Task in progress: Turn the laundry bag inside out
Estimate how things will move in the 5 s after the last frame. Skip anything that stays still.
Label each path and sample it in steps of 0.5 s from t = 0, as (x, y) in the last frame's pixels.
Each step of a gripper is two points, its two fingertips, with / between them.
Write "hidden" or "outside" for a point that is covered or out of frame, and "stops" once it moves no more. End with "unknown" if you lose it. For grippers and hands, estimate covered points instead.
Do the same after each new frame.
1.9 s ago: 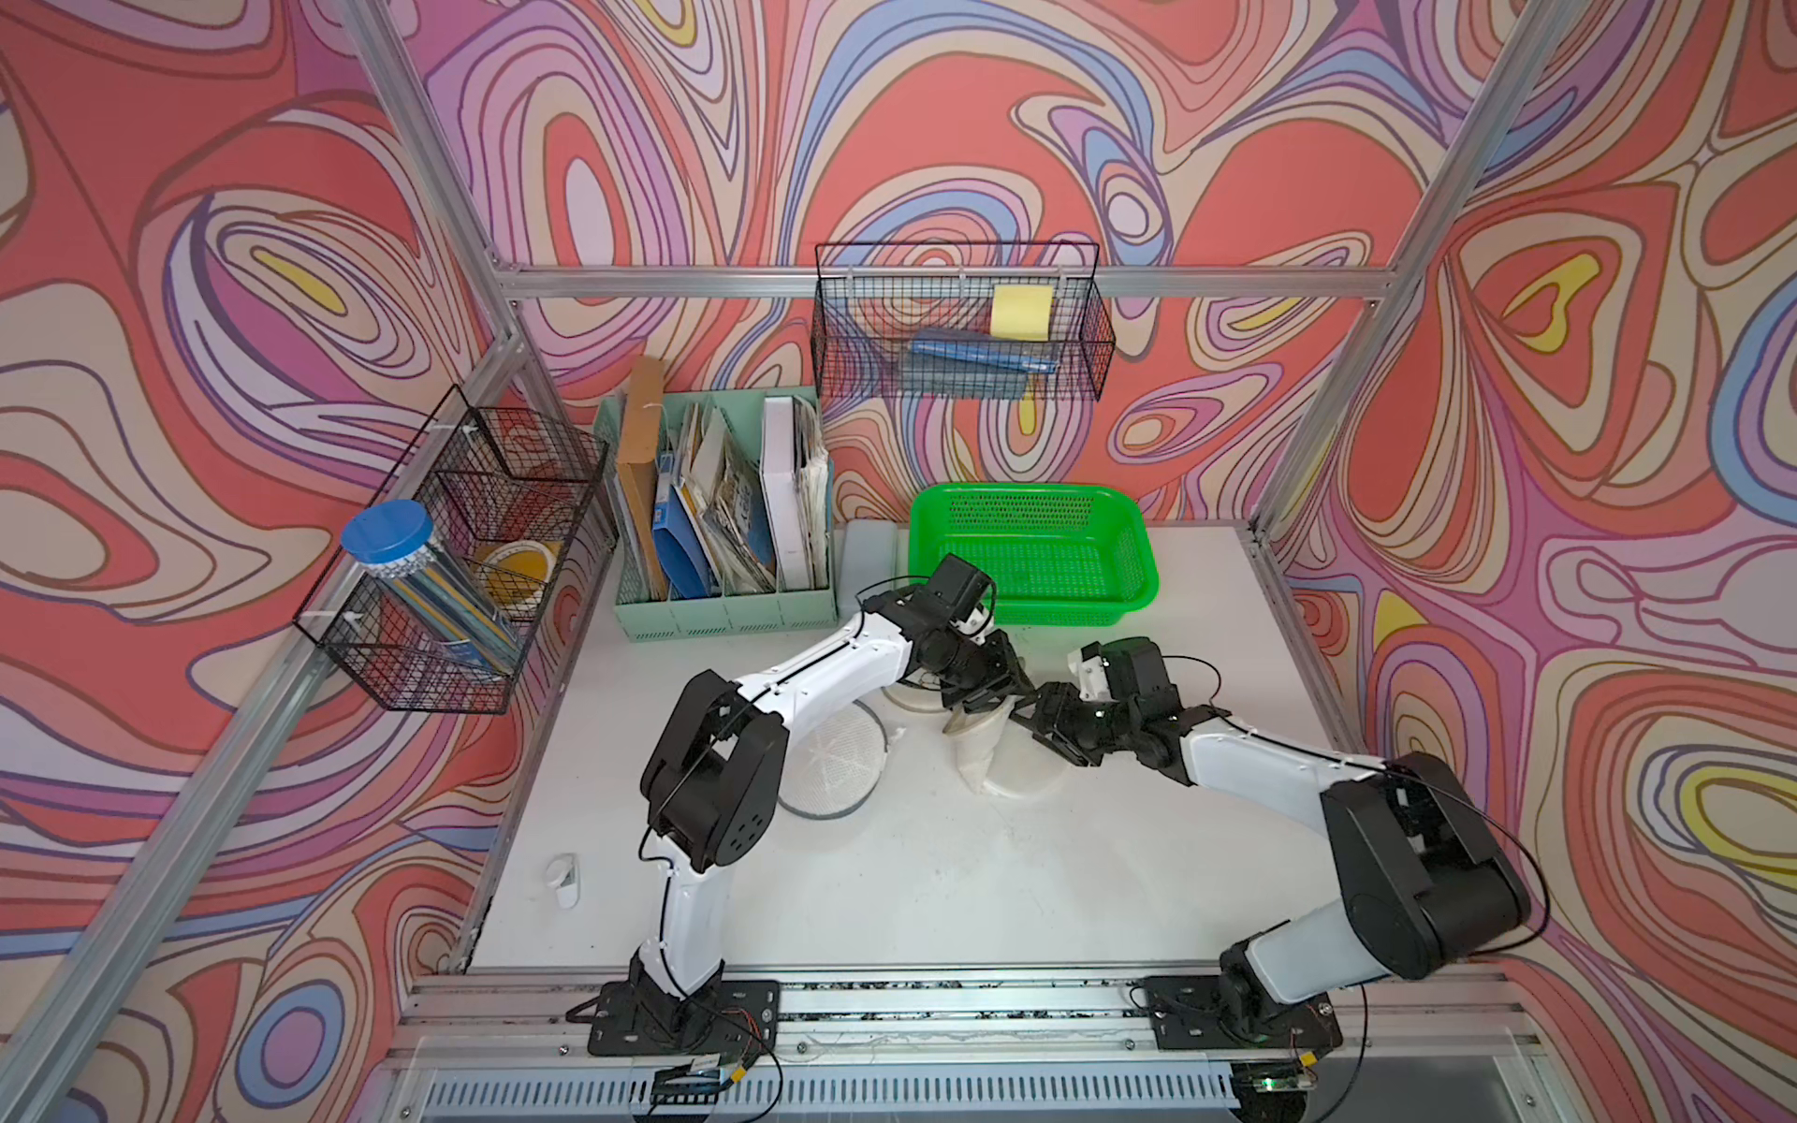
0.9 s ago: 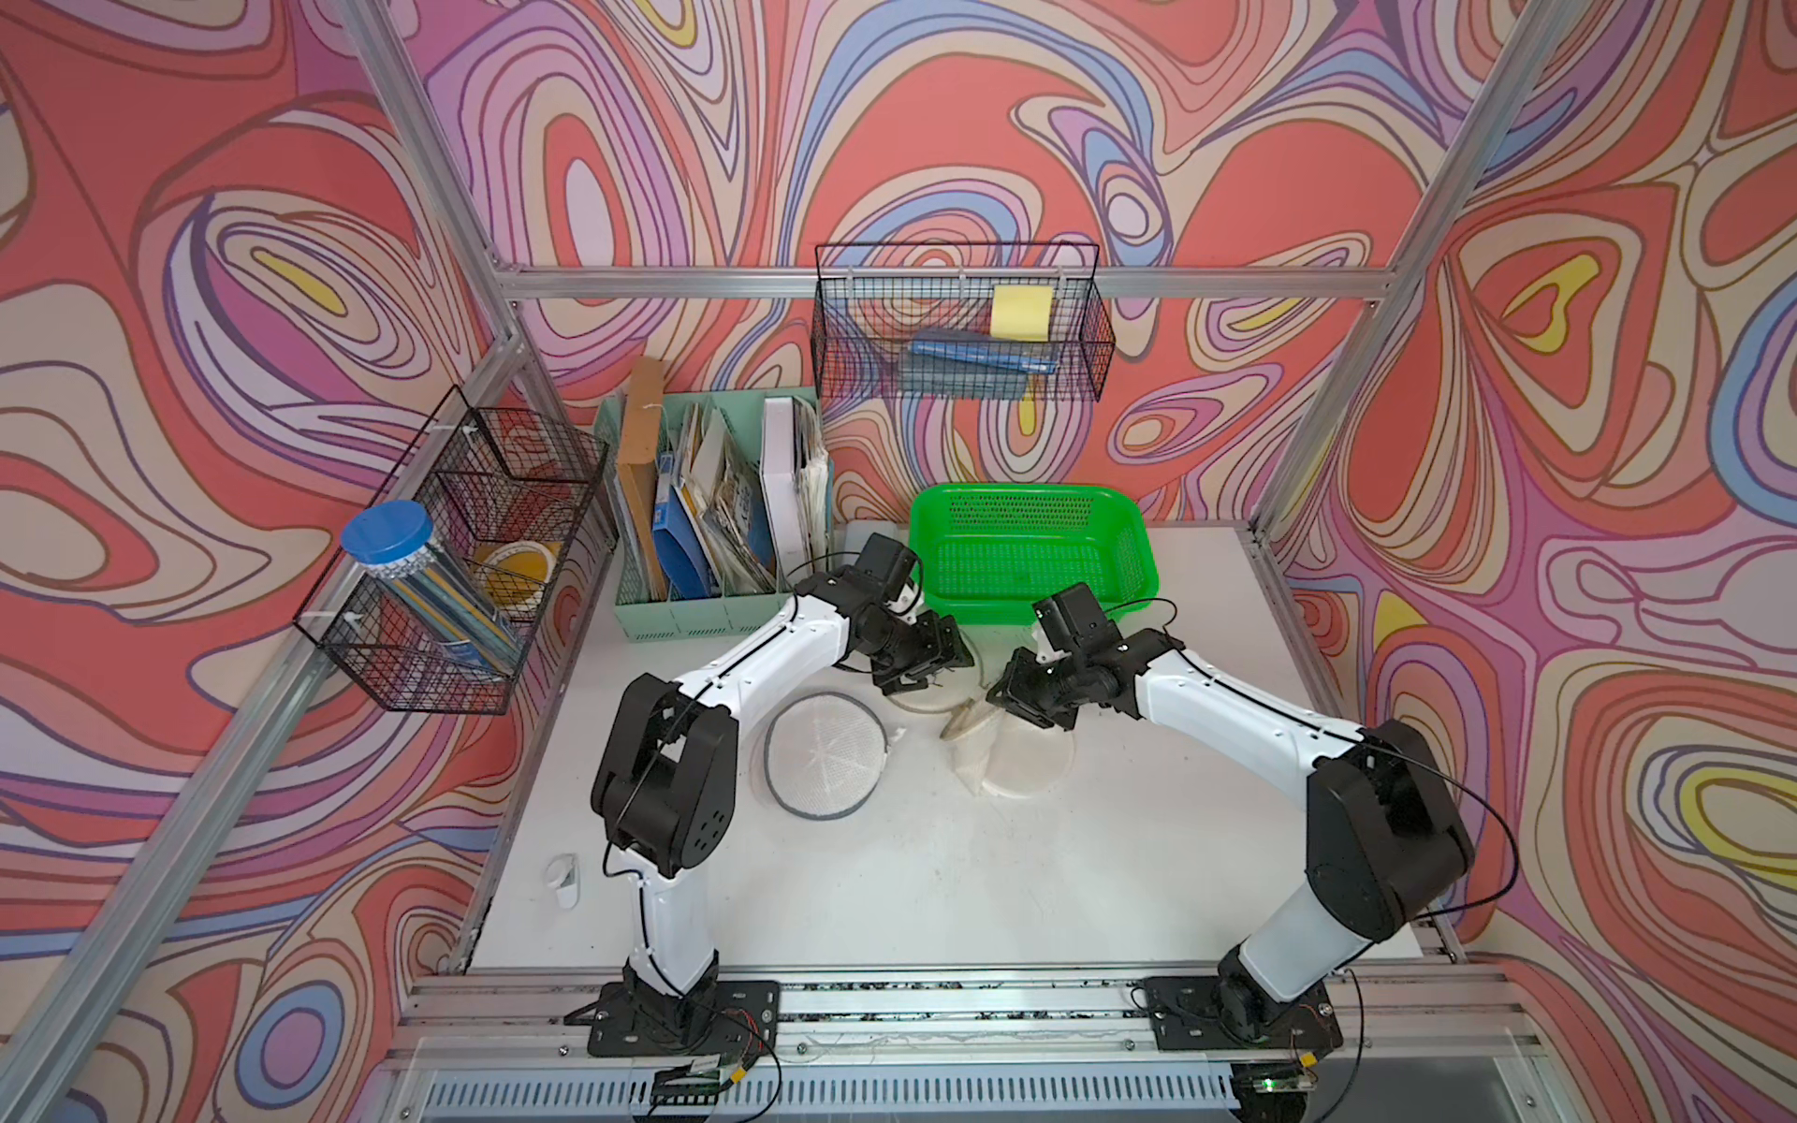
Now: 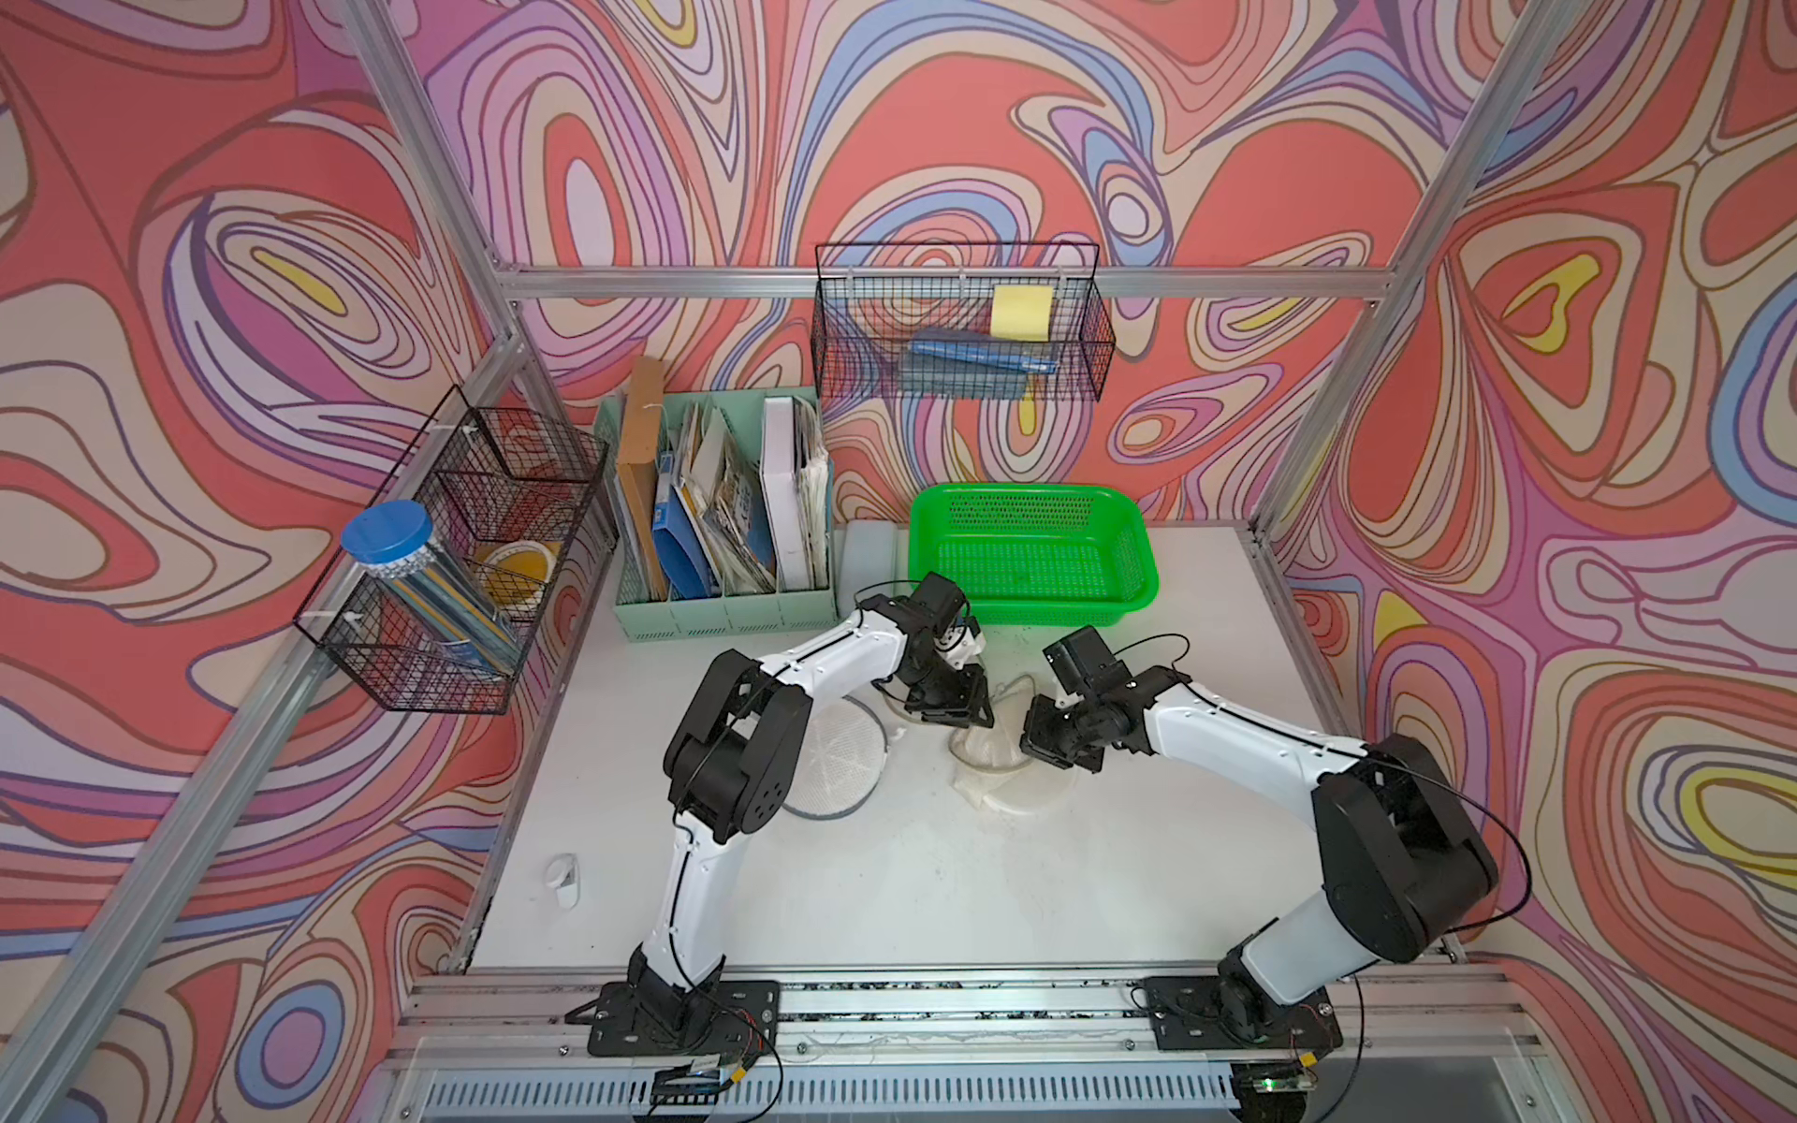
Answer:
cream mesh laundry bag: (983, 733) (983, 733) (985, 726) (990, 715) (996, 718) (1000, 719) (1004, 719) (1005, 702) (1005, 668) stops
robot's left gripper: (970, 725)/(992, 725) (976, 737)/(989, 738) (986, 730)/(987, 730) (971, 708)/(972, 708) (985, 722)/(986, 722) (985, 724)/(986, 725) (986, 724)/(987, 724) (967, 687)/(968, 687) (990, 666)/(991, 666) (996, 663)/(997, 663) (983, 622)/(983, 621)
robot's right gripper: (1027, 749)/(1030, 750) (1027, 743)/(1029, 744) (1036, 737)/(1038, 738) (1072, 712)/(1076, 714) (1031, 675)/(1056, 687) (1044, 671)/(1074, 685) (1058, 689)/(1060, 691) (1067, 683)/(1091, 700) (1042, 665)/(1068, 686) (1022, 680)/(1036, 695) (1015, 717)/(1016, 719)

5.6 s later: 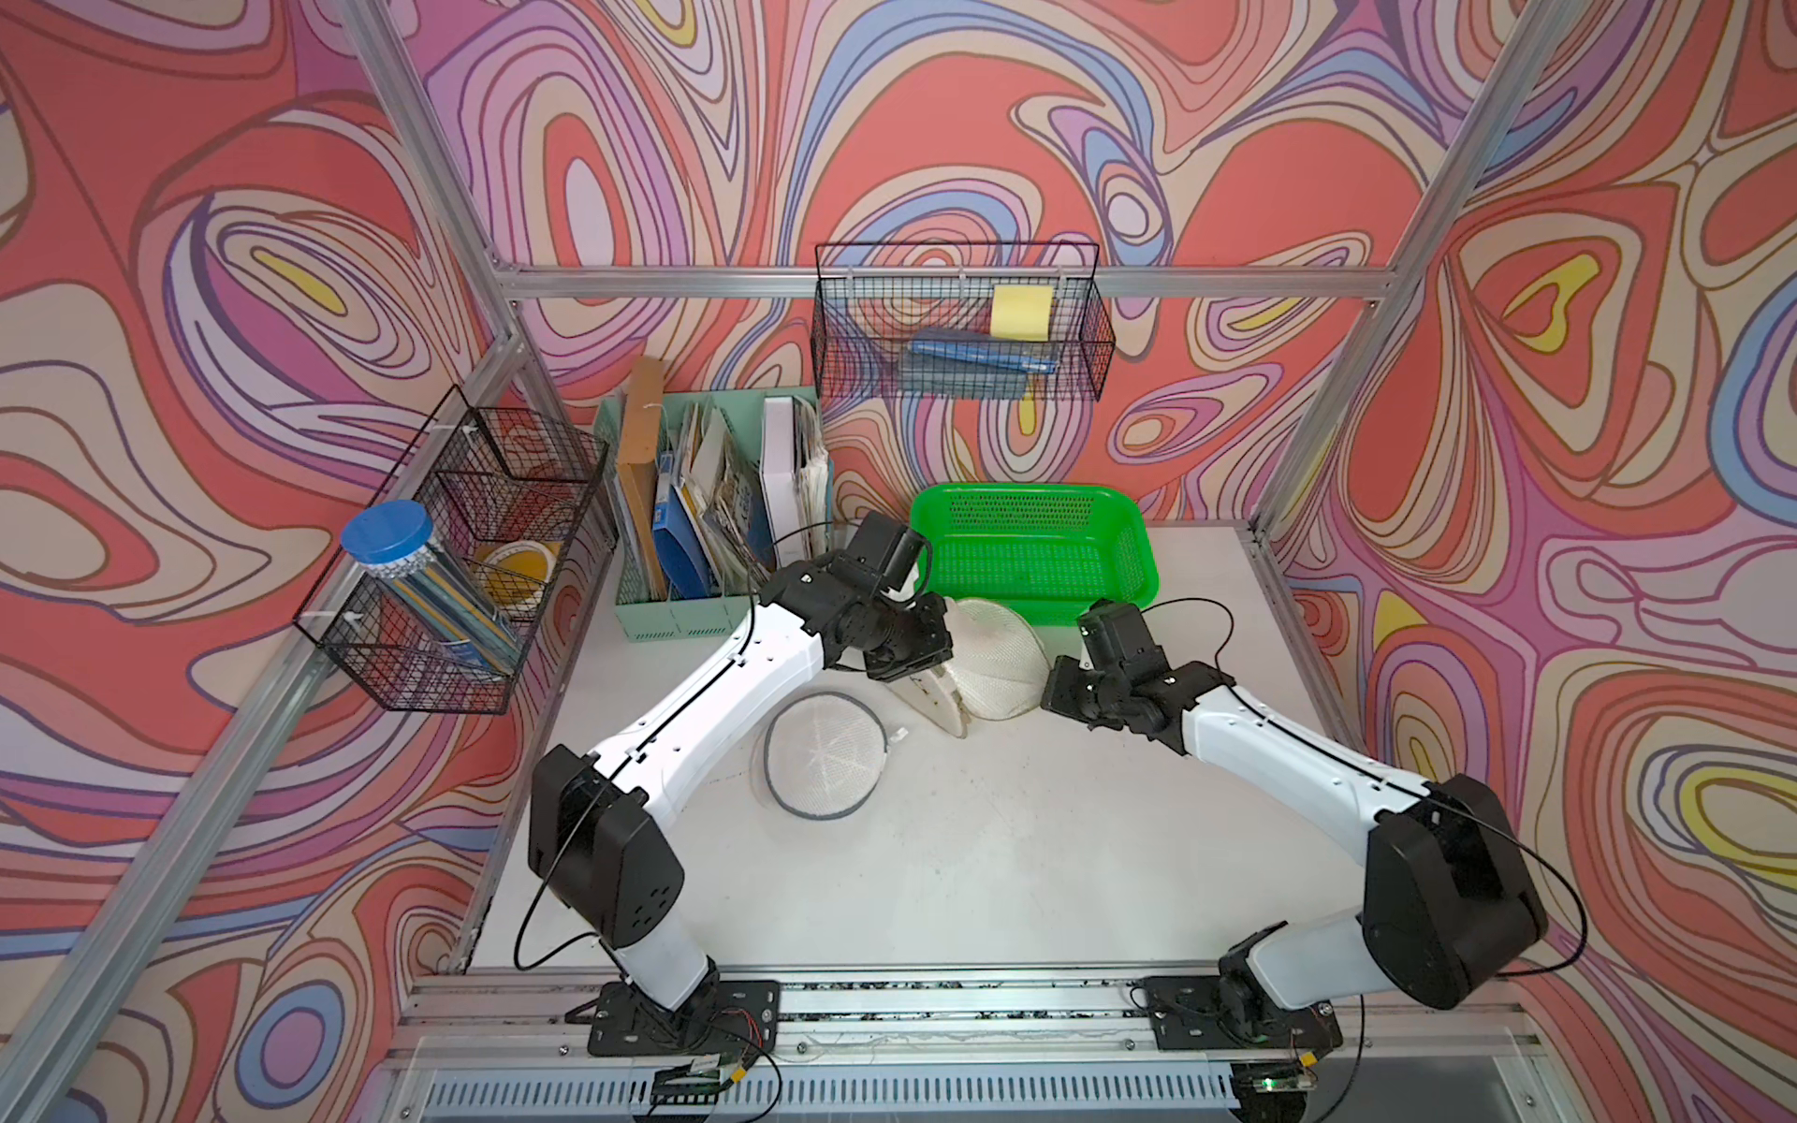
cream mesh laundry bag: (980, 663) (1090, 610) (1026, 710) (1001, 730) (995, 722) (997, 709) (1000, 702) (1002, 695) (995, 696) (992, 696) (1002, 679)
robot's left gripper: (948, 655)/(949, 654) (1045, 593)/(1045, 593) (957, 718)/(958, 717) (961, 700)/(962, 699) (961, 699)/(962, 699) (930, 711)/(931, 710) (916, 737)/(917, 737) (929, 740)/(939, 739) (924, 705)/(938, 702) (995, 729)/(995, 729) (977, 733)/(977, 732)
robot's right gripper: (1052, 690)/(1054, 690) (1160, 618)/(1163, 619) (1067, 697)/(1110, 707) (1067, 733)/(1102, 752) (1038, 739)/(1050, 750) (1087, 673)/(1091, 675) (1135, 611)/(1139, 612) (1071, 620)/(1075, 620) (1078, 631)/(1082, 631) (1072, 632)/(1076, 633) (1085, 607)/(1089, 607)

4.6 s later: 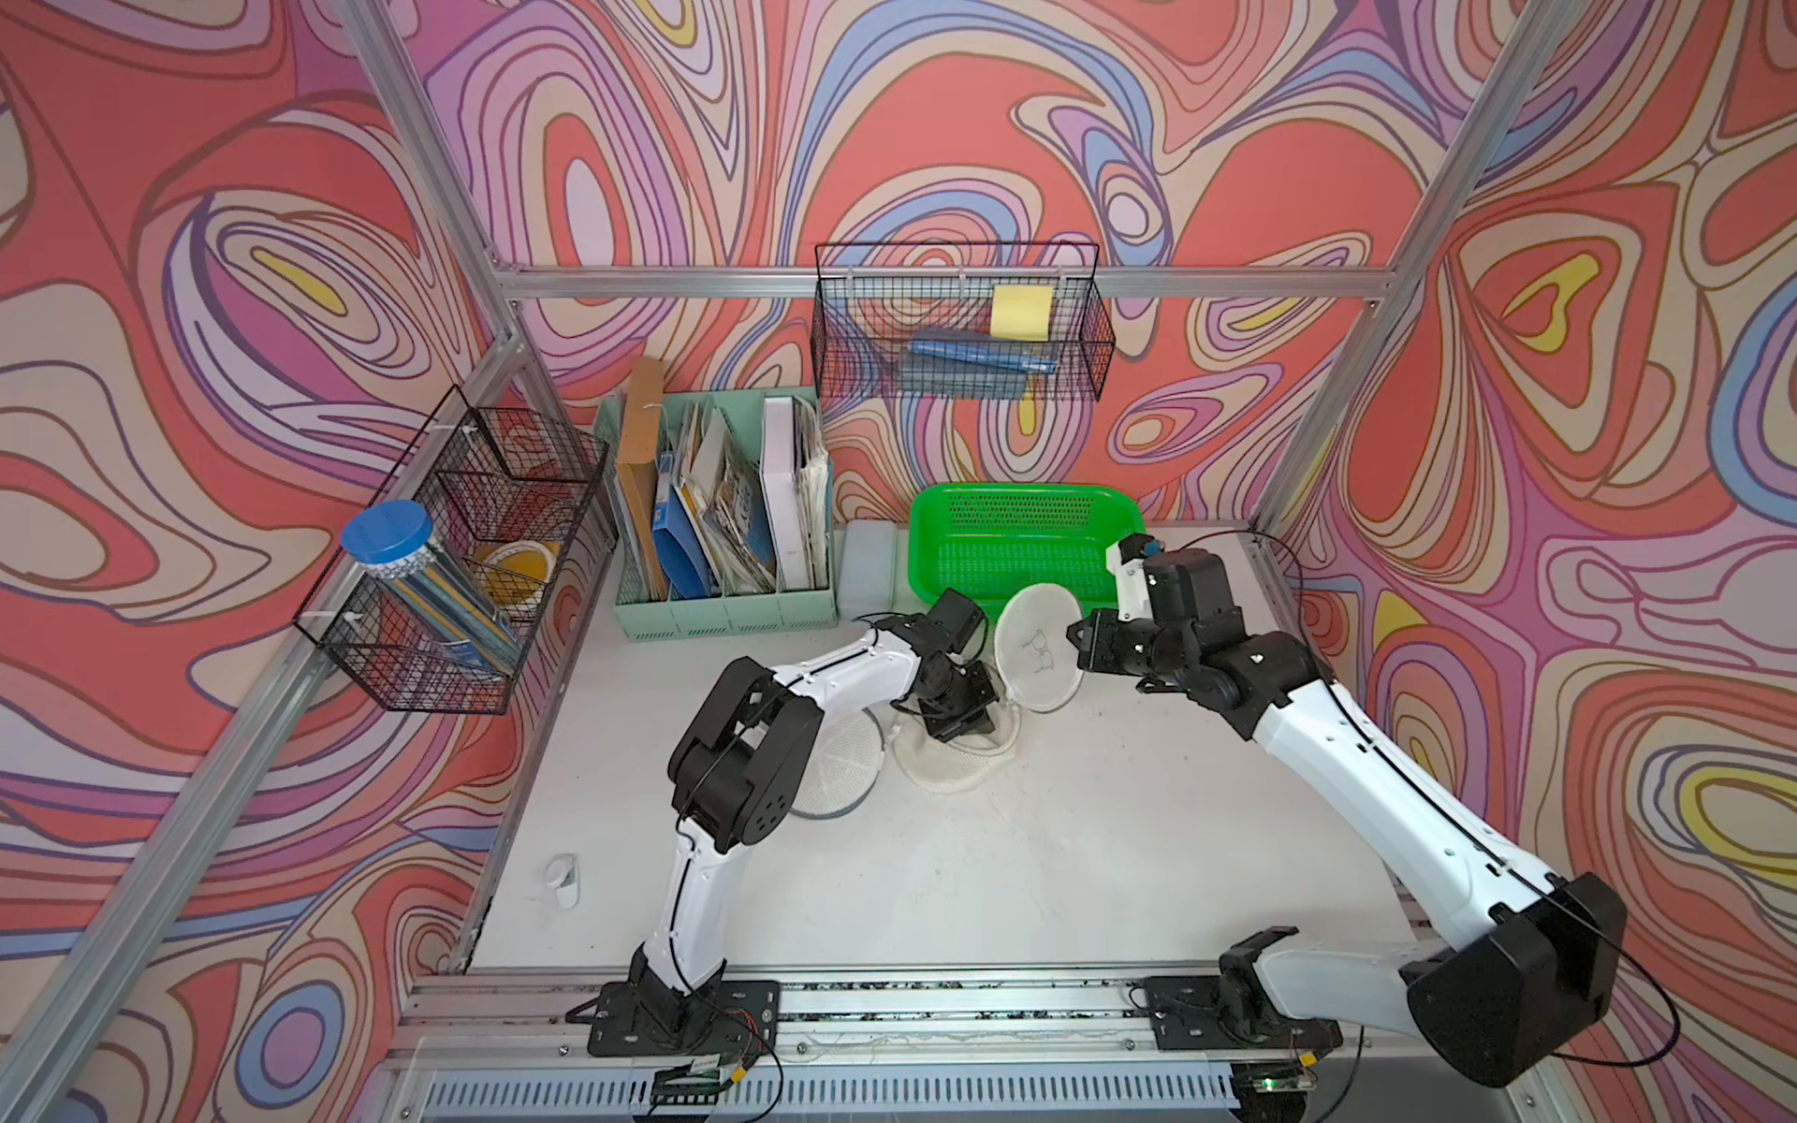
robot's left gripper: (992, 729)/(992, 729) (974, 733)/(974, 733) (960, 732)/(978, 723) (955, 698)/(983, 680) (942, 676)/(968, 650) (974, 681)/(998, 655) (1000, 686)/(1011, 674) (1005, 641)/(1005, 640) (999, 639)/(1000, 639) (1009, 628)/(1010, 628) (1011, 630)/(1011, 630)
robot's right gripper: (1072, 632)/(1076, 633) (1092, 594)/(1096, 595) (1094, 607)/(1098, 608) (1078, 616)/(1082, 615) (1019, 689)/(1023, 686) (1033, 672)/(1037, 669) (1031, 663)/(1035, 661) (1028, 675)/(1031, 671) (970, 742)/(994, 702) (1017, 685)/(1050, 673) (1009, 700)/(1030, 698)

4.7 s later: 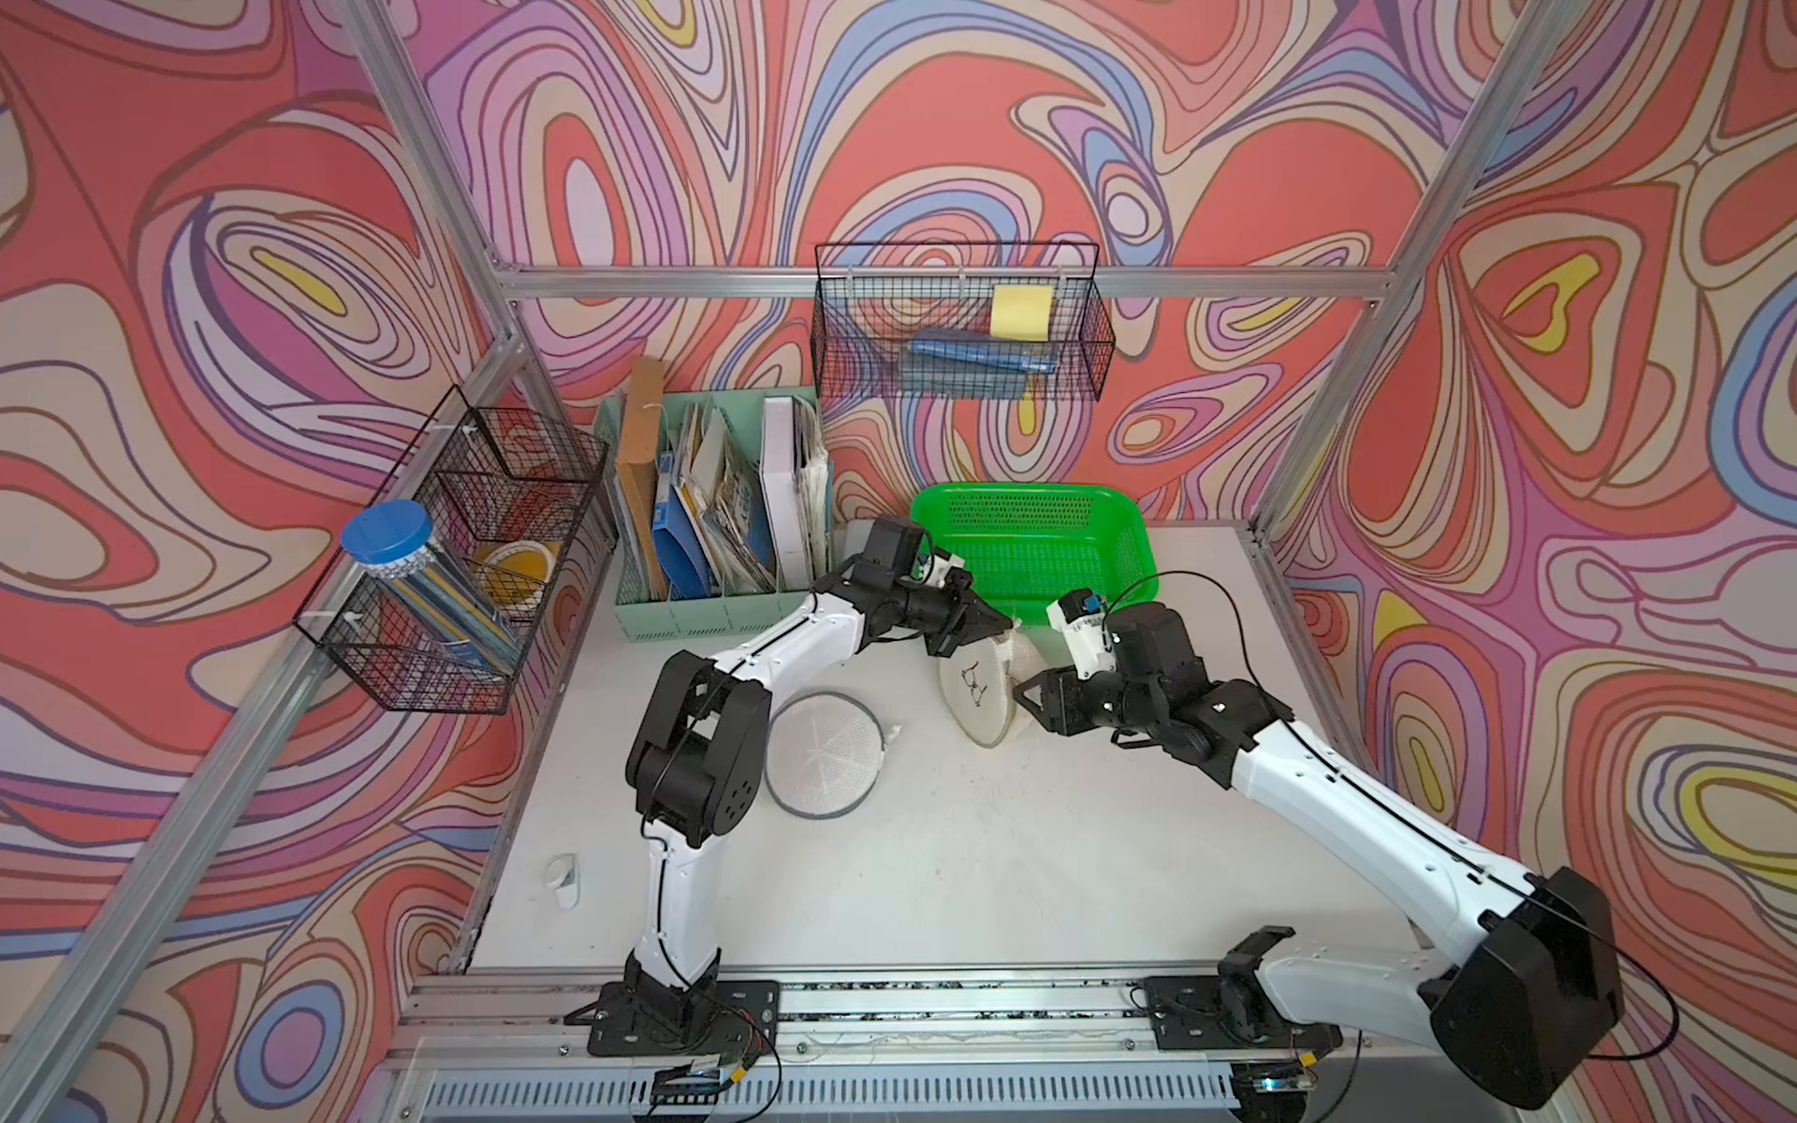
robot's right gripper: (1016, 692)/(1044, 686) (1011, 693)/(1031, 695) (1007, 701)/(1021, 716) (1004, 682)/(1014, 697) (1001, 690)/(1011, 705) (1001, 700)/(1007, 708) (1005, 706)/(1007, 707) (1002, 690)/(1007, 695) (1000, 689)/(1005, 696) stops

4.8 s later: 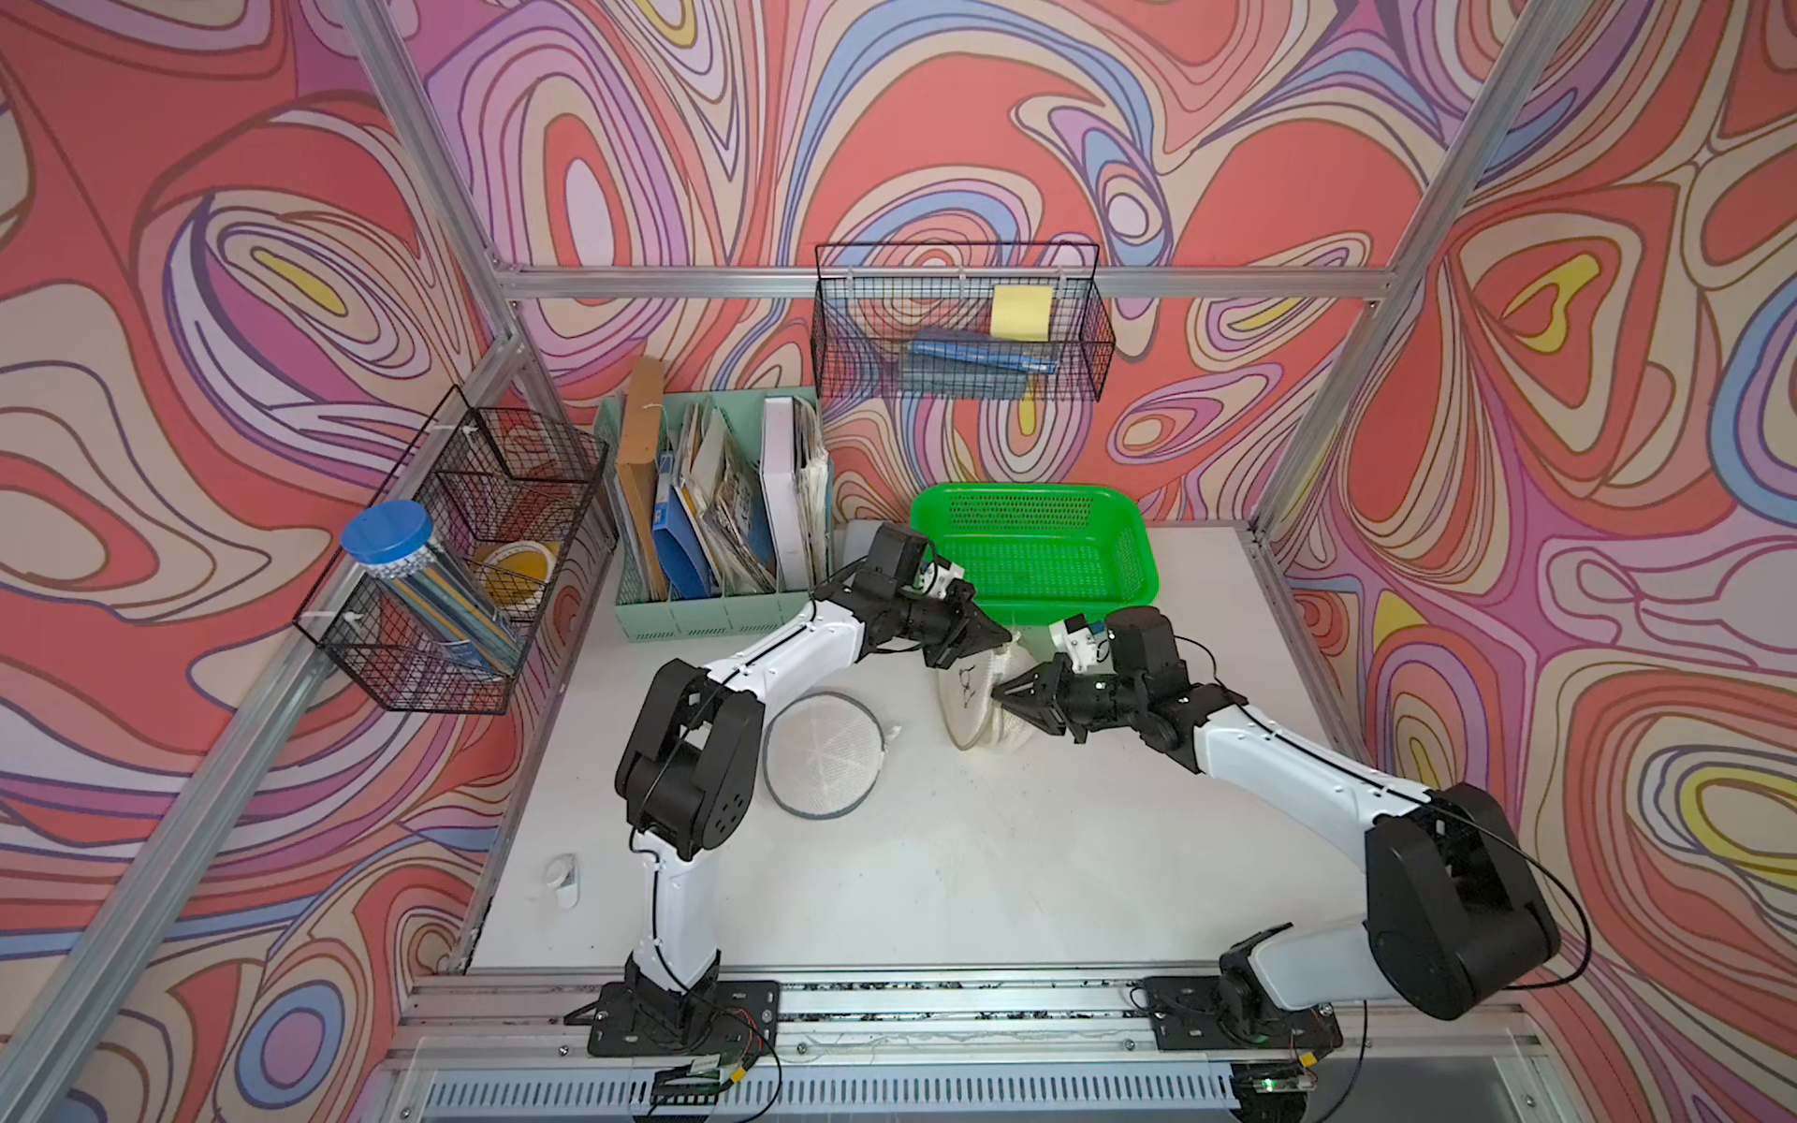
cream mesh laundry bag: (988, 691) (984, 689) (980, 688) (971, 682) (966, 682) (974, 719) (974, 722) (971, 723) (956, 714) (941, 705) (929, 699)
robot's left gripper: (1010, 640)/(1011, 640) (1010, 640)/(1010, 640) (1009, 642)/(1009, 642) (983, 623)/(983, 623) (942, 614)/(945, 608) (944, 682)/(969, 665) (981, 700)/(1010, 692) (1002, 703)/(1002, 703) (955, 662)/(956, 662) (922, 652)/(922, 651) (929, 649)/(930, 648)
robot's right gripper: (994, 694)/(1000, 702) (987, 701)/(993, 710) (983, 706)/(984, 708) (990, 716)/(991, 717) (998, 733)/(1000, 734) (992, 716)/(994, 717) (994, 723)/(995, 724) (995, 727)/(996, 728) (999, 739)/(1001, 740) (1003, 750)/(1005, 751) (951, 754)/(970, 762)

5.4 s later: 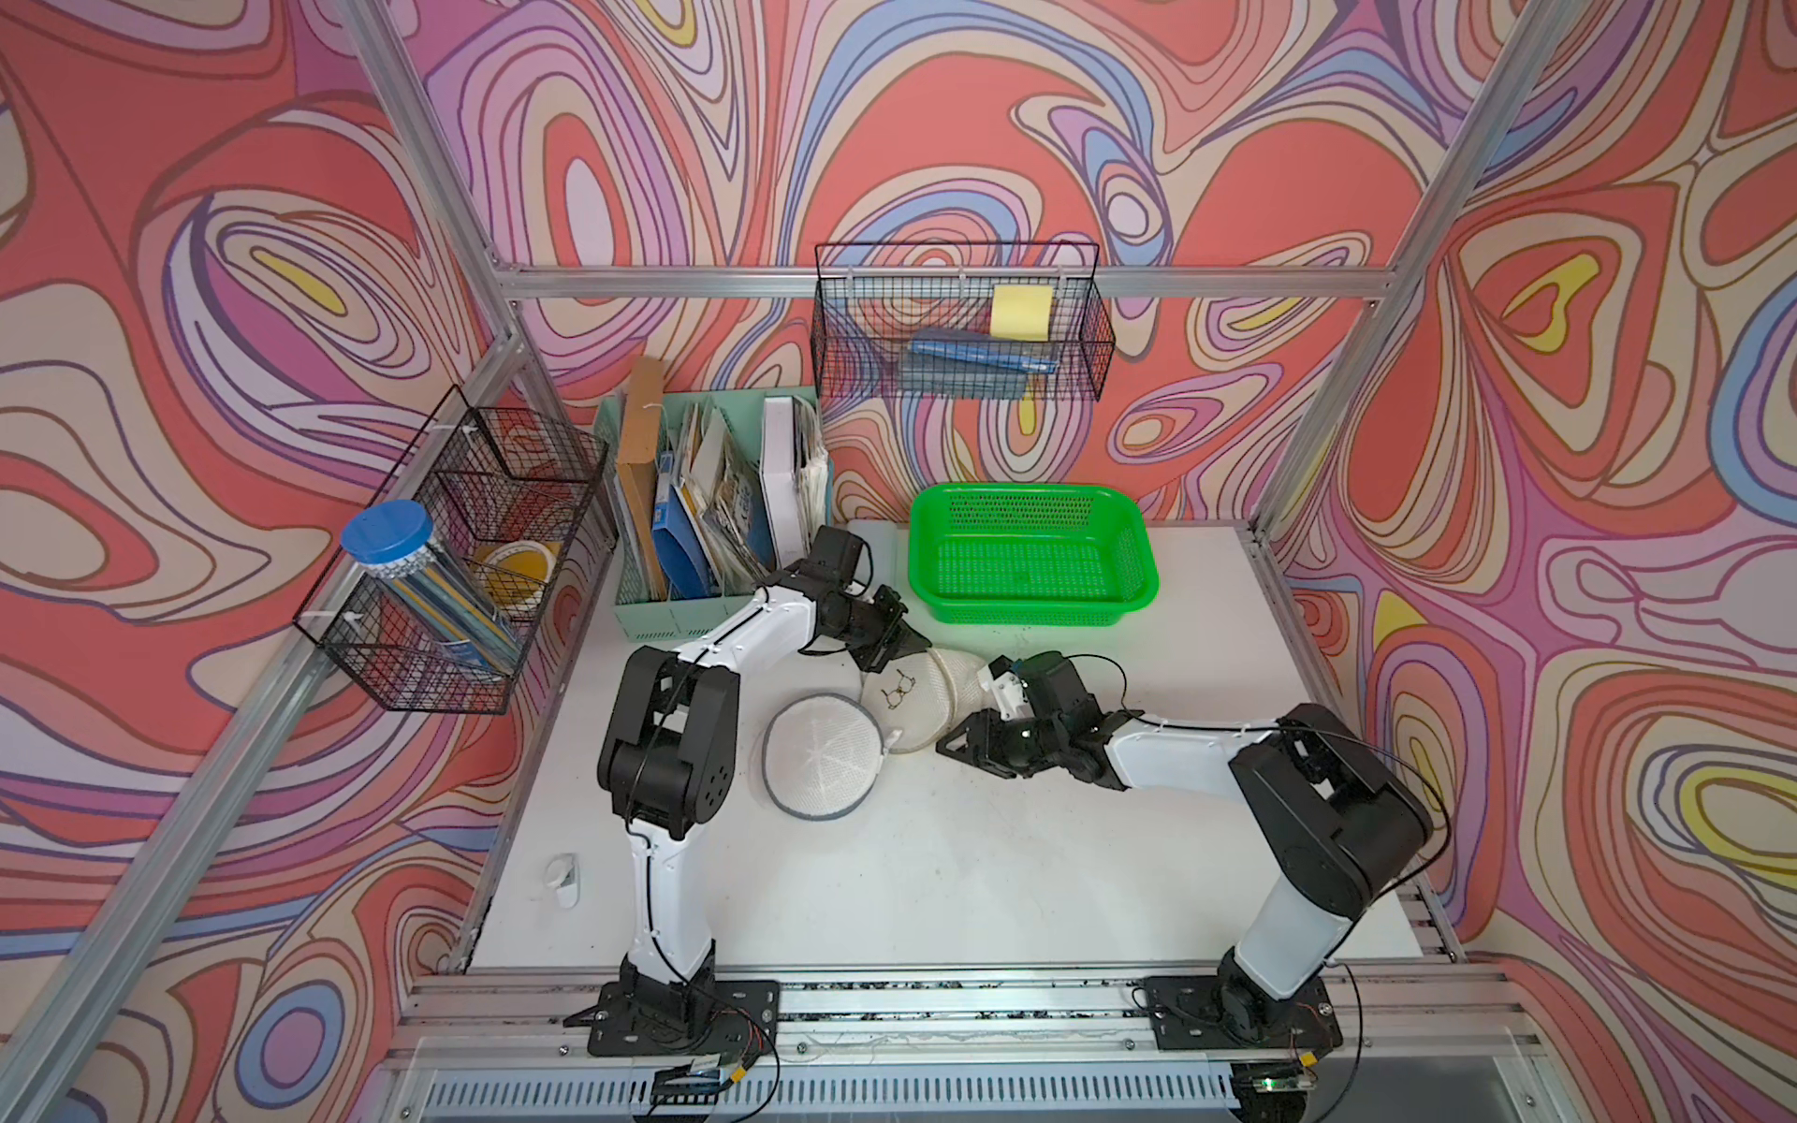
robot's left gripper: (930, 647)/(930, 646) (930, 646)/(930, 645) (930, 646)/(931, 645) (926, 647)/(927, 646) (914, 652)/(924, 634) (957, 704)/(984, 691) (949, 723)/(981, 714) (970, 721)/(970, 721) (972, 715)/(973, 715) (958, 684)/(959, 683) (964, 701)/(965, 700)
robot's right gripper: (939, 748)/(956, 756) (934, 743)/(945, 748) (933, 735)/(939, 739) (939, 735)/(944, 737) (954, 744)/(958, 745) (958, 756)/(962, 757) (958, 756)/(963, 757) (958, 753)/(963, 754) (961, 756)/(965, 757) (972, 771)/(975, 771) (966, 731)/(978, 739)

